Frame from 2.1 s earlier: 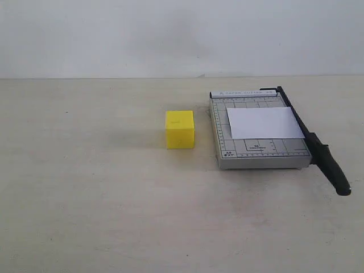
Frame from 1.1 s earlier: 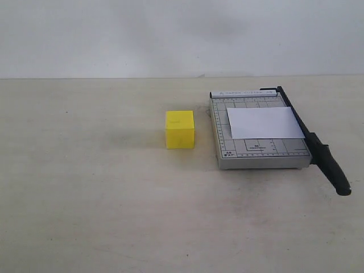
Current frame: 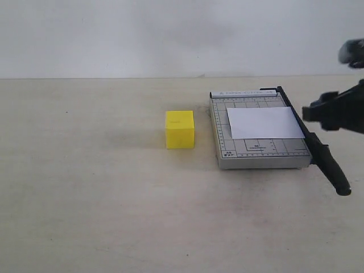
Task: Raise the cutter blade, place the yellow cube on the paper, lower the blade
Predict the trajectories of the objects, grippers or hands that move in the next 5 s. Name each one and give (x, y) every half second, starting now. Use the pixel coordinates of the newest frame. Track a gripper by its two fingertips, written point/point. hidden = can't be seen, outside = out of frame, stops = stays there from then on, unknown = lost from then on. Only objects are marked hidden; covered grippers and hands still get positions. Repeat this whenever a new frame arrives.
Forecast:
black cutter blade with handle: (316, 146) (316, 146) (316, 146) (316, 146) (319, 137) (325, 113) (325, 109) (325, 105) stops
right gripper: (305, 114)/(322, 97) (332, 170)/(337, 136) (316, 193)/(329, 169) (308, 197)/(326, 174) (311, 182)/(336, 155) (321, 148)/(347, 112) (322, 143)/(348, 106) (321, 134)/(349, 97) (322, 133)/(349, 97) (329, 126)/(354, 88) (339, 118)/(363, 76)

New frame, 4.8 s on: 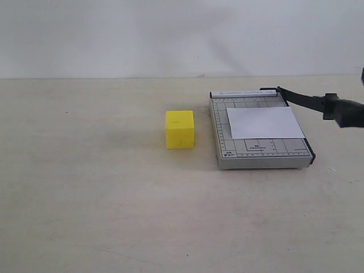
white paper sheet: (264, 123) (264, 123) (264, 123) (264, 123) (264, 123) (264, 123) (264, 123) (266, 121) (273, 123) (279, 122) (282, 121)
left gripper: outside outside outside outside (34, 111)/(39, 84) (187, 133)/(189, 123) (267, 122)/(268, 118) (266, 126)/(267, 122) (271, 124)/(272, 120) (275, 116)/(276, 112) (275, 121)/(276, 117)

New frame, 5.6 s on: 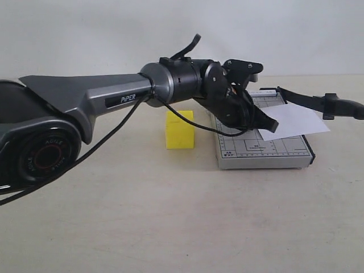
yellow cube: (180, 130) (180, 130) (180, 130) (180, 130) (180, 130) (180, 130) (182, 130) (155, 89) (233, 81) (270, 91) (276, 108)
left gripper: (275, 128)/(276, 124) (269, 95)/(270, 91) (254, 78)/(255, 75) (224, 114)/(224, 110) (204, 122)/(200, 102) (216, 121)/(215, 101) (217, 119)/(205, 107) (200, 81)/(187, 66) (264, 71)/(251, 53) (292, 73)/(280, 56) (294, 93)/(280, 78)

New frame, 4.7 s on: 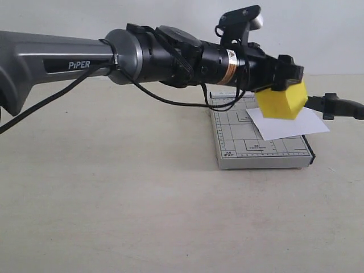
yellow cube: (281, 97) (272, 114) (270, 118) (264, 119) stops
left gripper: (299, 75)/(288, 59) (290, 105)/(274, 90) (288, 113)/(268, 90) (287, 118)/(269, 93) (287, 118)/(268, 91) (283, 92)/(264, 64) (240, 29)/(232, 14) (86, 40)/(85, 35) outside outside outside

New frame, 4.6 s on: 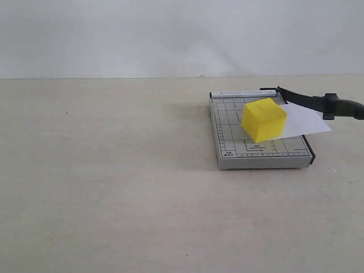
black cutter blade with handle: (325, 105) (325, 105) (325, 105) (325, 105) (325, 105) (325, 105) (325, 105) (325, 105) (325, 105) (323, 121) (320, 133)
right gripper: outside outside outside outside outside (316, 56)/(333, 73) (315, 55)/(329, 78) (310, 76)/(324, 99) (308, 94)/(330, 114) (304, 121)/(329, 141) (302, 141)/(325, 158)

